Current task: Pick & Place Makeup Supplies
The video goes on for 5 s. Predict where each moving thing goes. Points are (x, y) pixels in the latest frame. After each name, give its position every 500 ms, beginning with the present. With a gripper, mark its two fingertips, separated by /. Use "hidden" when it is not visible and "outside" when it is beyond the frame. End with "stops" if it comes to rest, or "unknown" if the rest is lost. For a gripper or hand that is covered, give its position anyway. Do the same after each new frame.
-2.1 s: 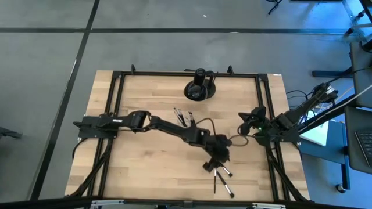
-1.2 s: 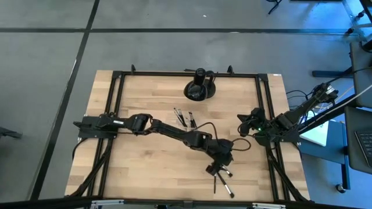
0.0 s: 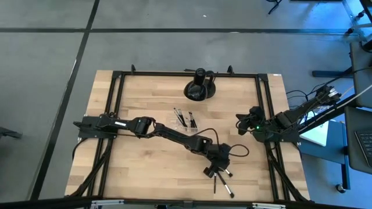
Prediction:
small black makeup brush: (224, 168) (224, 168) (229, 158) hidden hidden hidden hidden hidden hidden hidden hidden
robot's left gripper: (228, 164)/(223, 171) (225, 166)/(224, 169) (229, 159)/(229, 161) (220, 140)/(220, 142) (211, 138)/(211, 140) (204, 130)/(204, 132) (195, 132)/(195, 133) (189, 130)/(189, 132) (182, 131)/(182, 133) (184, 133)/(184, 135) (190, 133)/(190, 135)
robot's right gripper: (236, 115)/(236, 115) (236, 115)/(236, 115) (236, 113)/(237, 113) (231, 113)/(232, 111) (226, 125)/(227, 120) (226, 127)/(226, 122) (222, 127)/(222, 122) (216, 127)/(216, 122) (213, 123)/(215, 119) (206, 142)/(205, 137) (202, 142)/(202, 137)

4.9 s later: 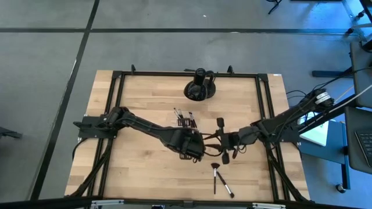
small black makeup brush: hidden hidden hidden hidden (174, 126) (170, 122) (174, 118) (175, 114) stops
robot's left gripper: (190, 134)/(190, 136) (191, 133)/(191, 135) (191, 134)/(191, 136) (187, 133)/(187, 135) (173, 122)/(174, 124) (171, 120)/(171, 121) (173, 118)/(174, 120) (175, 115)/(175, 116) stops
robot's right gripper: (202, 142)/(201, 137) (204, 151)/(202, 145) (205, 152)/(203, 140) (209, 138)/(211, 126) (209, 150)/(208, 136) (198, 141)/(198, 126) (188, 125)/(189, 114) (184, 122)/(185, 111) (176, 120)/(177, 109) (172, 114)/(173, 107) (171, 112)/(172, 110)

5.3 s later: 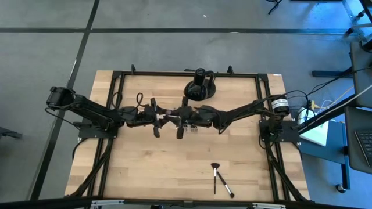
robot's left gripper: (174, 112)/(174, 117) (166, 108)/(168, 118) (159, 104)/(162, 113) (159, 104)/(162, 113) (159, 104)/(162, 113) (161, 106)/(163, 116) (180, 124)/(181, 134) (194, 136)/(195, 147) stops
robot's right gripper: (164, 114)/(164, 111) (163, 106)/(164, 103) (165, 110)/(166, 108) (167, 113)/(168, 110) (166, 106)/(168, 102) (166, 113)/(168, 109) (188, 129)/(190, 124) (210, 167)/(212, 163) (226, 182)/(228, 178) (223, 190)/(228, 182) (226, 190)/(230, 184)

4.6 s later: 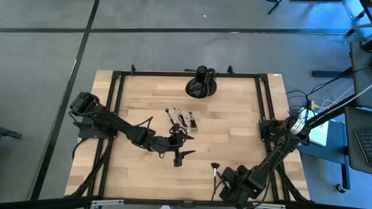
long black makeup brush: (225, 184) (225, 184) (227, 183) (229, 179) hidden hidden hidden hidden hidden (218, 159) (219, 156)
robot's left gripper: (194, 139)/(195, 150) (194, 137)/(196, 148) (199, 139)/(200, 150) (209, 154)/(207, 164) (217, 162)/(215, 171) (217, 167)/(215, 172) (216, 168)/(215, 171) (216, 168)/(215, 170) (216, 162)/(216, 164) (216, 158)/(216, 159) (218, 154)/(218, 155)
robot's right gripper: (224, 189)/(229, 181) (226, 189)/(230, 183) (230, 184)/(231, 182) (232, 178)/(233, 176) (224, 174)/(225, 172) (221, 176)/(222, 174) (221, 176)/(222, 173) (221, 175)/(222, 173) (217, 169)/(220, 163) (224, 157)/(228, 147) (227, 166)/(230, 156)

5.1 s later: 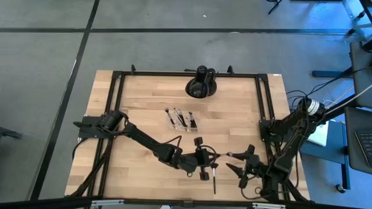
long black makeup brush: (220, 156) (221, 154) (222, 152) hidden hidden hidden (204, 141) (188, 133) (171, 119) (169, 116) (169, 118)
robot's left gripper: (218, 154)/(218, 155) (220, 153)/(220, 154) (221, 153)/(221, 154) (205, 148)/(205, 148) (184, 132)/(187, 136) (165, 124)/(169, 128) (152, 118)/(156, 122) (155, 122)/(158, 126) stops
robot's right gripper: (226, 164)/(229, 155) (224, 160)/(227, 151) (219, 155)/(224, 146) (219, 147)/(223, 141) (217, 147)/(220, 140) (218, 147)/(220, 144) (211, 143)/(213, 141) (180, 134)/(181, 132) (167, 112)/(168, 110) (164, 113)/(166, 111) (165, 113)/(168, 109)

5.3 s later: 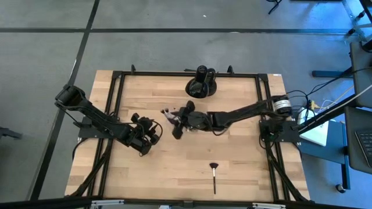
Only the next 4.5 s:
fan makeup brush: (214, 178) (214, 178) (214, 178) (217, 177) (218, 173) (204, 159) (182, 132) (167, 116) (167, 114) (172, 115)
robot's right gripper: (167, 118)/(170, 113) (202, 157)/(205, 152) (212, 174)/(217, 171) (215, 176)/(219, 173) (217, 169)/(218, 168) (204, 161)/(205, 160) (175, 130)/(176, 129) (162, 110)/(163, 109) (166, 109)/(167, 108) (167, 111)/(170, 108)

